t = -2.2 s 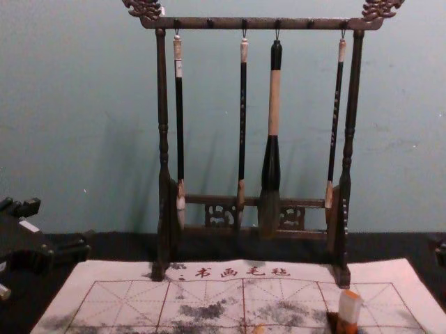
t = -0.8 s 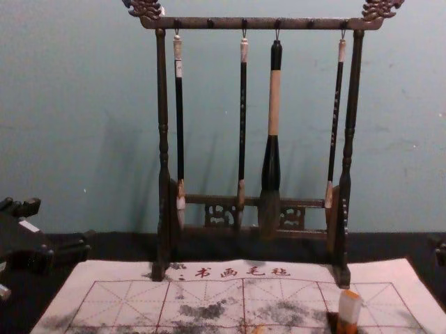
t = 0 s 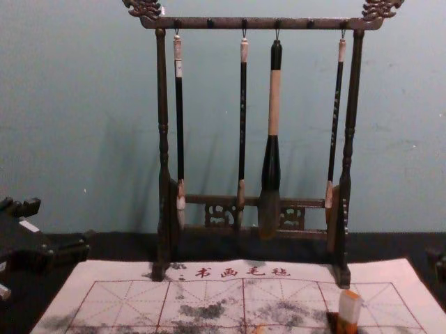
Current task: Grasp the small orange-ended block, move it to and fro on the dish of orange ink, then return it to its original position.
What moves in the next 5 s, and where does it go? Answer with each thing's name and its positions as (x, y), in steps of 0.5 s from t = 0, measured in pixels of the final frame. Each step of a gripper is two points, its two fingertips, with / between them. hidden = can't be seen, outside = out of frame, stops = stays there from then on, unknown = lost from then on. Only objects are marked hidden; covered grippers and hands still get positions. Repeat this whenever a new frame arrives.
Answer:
small orange block with white tape: (348, 324) (348, 324) (348, 324) (348, 324) (348, 324) (348, 324) (348, 323) (353, 302) (344, 256) (293, 256) (260, 287)
robot's right gripper: (432, 253)/outside (406, 317)/outside (350, 323)/(396, 291) (330, 318)/(376, 287) (332, 316)/(375, 288) (343, 309)/(365, 294) (354, 304)/(360, 300) (357, 292)/(364, 289) (368, 223)/(375, 221) (297, 219)/(303, 216) (258, 276)/(263, 271)

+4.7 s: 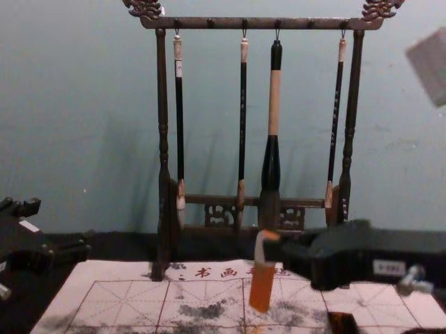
small orange block with white tape: (264, 271) (257, 298) (250, 325) (254, 326) (263, 327) (266, 333) (252, 333) (239, 332) (247, 331) (259, 331) (272, 330)
robot's right gripper: (272, 244)/(278, 241) (254, 288)/(260, 283) (252, 303)/(258, 298) (255, 304)/(261, 299) (266, 303)/(272, 298) (273, 313)/(279, 308) (256, 321)/(262, 315) (240, 313)/(246, 308) (243, 298)/(249, 293) (261, 300)/(267, 296) (275, 309)/(281, 305)

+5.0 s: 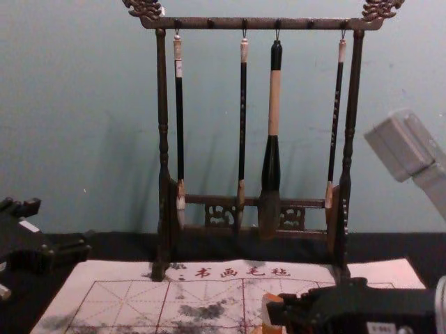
small orange block with white tape: (272, 330) (257, 331) (242, 333) (236, 332) (242, 328) (248, 326) (256, 330) (257, 333) (242, 333) (231, 333) (233, 324)
robot's right gripper: (275, 309)/(281, 305) (263, 322)/(269, 316) (244, 324)/(250, 319) (233, 318)/(239, 313) (237, 308)/(243, 304) (253, 302)/(259, 298) (262, 303)/(268, 299) (262, 314)/(268, 310) (245, 317)/(251, 312) (233, 314)/(240, 310) (236, 302)/(243, 298)

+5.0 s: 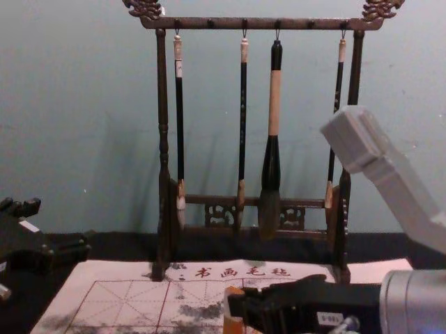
small orange block with white tape: (233, 324) (239, 318) (252, 303) (307, 224) (360, 244) (364, 277) (363, 292) (360, 299) (357, 300) (356, 306) (356, 311)
robot's right gripper: (236, 302)/(243, 298) (244, 298)/(251, 294) (251, 282)/(258, 278) (313, 202)/(320, 199) (369, 218)/(376, 216) (373, 252)/(380, 250) (372, 267)/(379, 264) (368, 276)/(375, 272) (364, 275)/(372, 272) (364, 282)/(371, 278) (363, 290)/(370, 287)

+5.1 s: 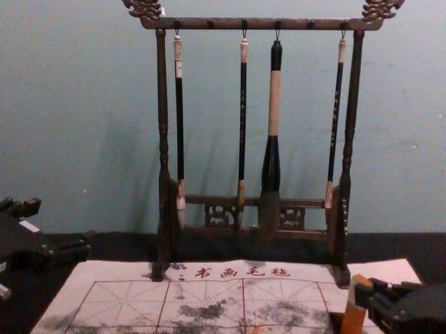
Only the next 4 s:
small orange block with white tape: (355, 312) (353, 312) (350, 312) (345, 318) (338, 326) stops
robot's right gripper: (363, 290)/(370, 286) (361, 290)/(369, 287) (361, 289)/(369, 286) (345, 293)/(378, 280) (334, 299)/(390, 276) (355, 244)/(413, 225) (414, 281)/outside (410, 300)/outside (411, 297)/outside

